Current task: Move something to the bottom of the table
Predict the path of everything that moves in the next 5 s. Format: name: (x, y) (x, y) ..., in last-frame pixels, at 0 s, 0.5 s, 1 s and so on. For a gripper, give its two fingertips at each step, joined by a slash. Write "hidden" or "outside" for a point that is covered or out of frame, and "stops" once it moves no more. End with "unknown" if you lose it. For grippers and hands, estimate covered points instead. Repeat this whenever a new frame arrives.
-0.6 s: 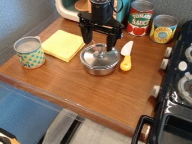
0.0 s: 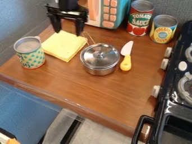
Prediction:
green dotted can: (30, 53) (30, 53) (30, 53) (31, 57) (33, 65) (35, 71) (36, 71) (36, 71) (36, 71) (46, 74) (64, 81)
black robot gripper: (58, 32)/(78, 36) (35, 35)/(56, 38) (12, 38)/(33, 40) (12, 44)/(33, 47) (27, 52)/(47, 57) (36, 56)/(57, 62) (21, 47)/(42, 51) (6, 44)/(23, 49) (4, 52)/(19, 58) (13, 60)/(28, 68) (26, 66)/(42, 77)

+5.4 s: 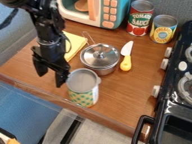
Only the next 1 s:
green dotted can: (83, 87) (100, 94) (104, 96)
black robot gripper: (42, 76)/(59, 87) (58, 81)/(76, 92) (56, 72)/(73, 84)

